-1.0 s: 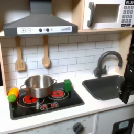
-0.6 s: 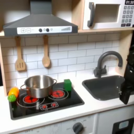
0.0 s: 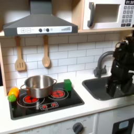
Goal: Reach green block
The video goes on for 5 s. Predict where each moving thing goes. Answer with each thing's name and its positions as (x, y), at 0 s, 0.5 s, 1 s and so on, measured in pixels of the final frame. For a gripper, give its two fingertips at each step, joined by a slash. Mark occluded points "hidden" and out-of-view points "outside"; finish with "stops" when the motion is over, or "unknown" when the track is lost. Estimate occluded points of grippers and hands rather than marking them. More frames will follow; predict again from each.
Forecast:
gripper: (110, 94)/(121, 91) (98, 87)/(109, 84) (88, 82)/(98, 80) (77, 79)/(87, 77) (72, 77)/(81, 75) (68, 76)/(78, 75) (66, 78)/(75, 76) (63, 81)/(72, 79) (62, 84)/(71, 82) (62, 85)/(71, 83) (62, 89)/(71, 87)

